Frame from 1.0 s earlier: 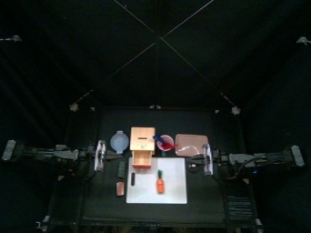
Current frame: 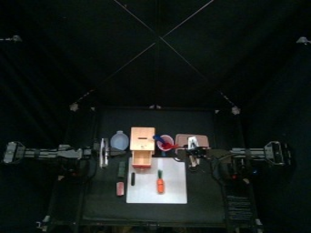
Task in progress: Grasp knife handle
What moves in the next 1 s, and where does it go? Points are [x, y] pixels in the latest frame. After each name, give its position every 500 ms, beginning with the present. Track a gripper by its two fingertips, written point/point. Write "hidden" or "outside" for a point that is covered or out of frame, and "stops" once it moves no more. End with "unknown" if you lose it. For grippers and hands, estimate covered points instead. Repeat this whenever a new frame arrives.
right gripper: [180, 156]/[179, 147] [177, 151]/[175, 141] [174, 148]/[174, 144]

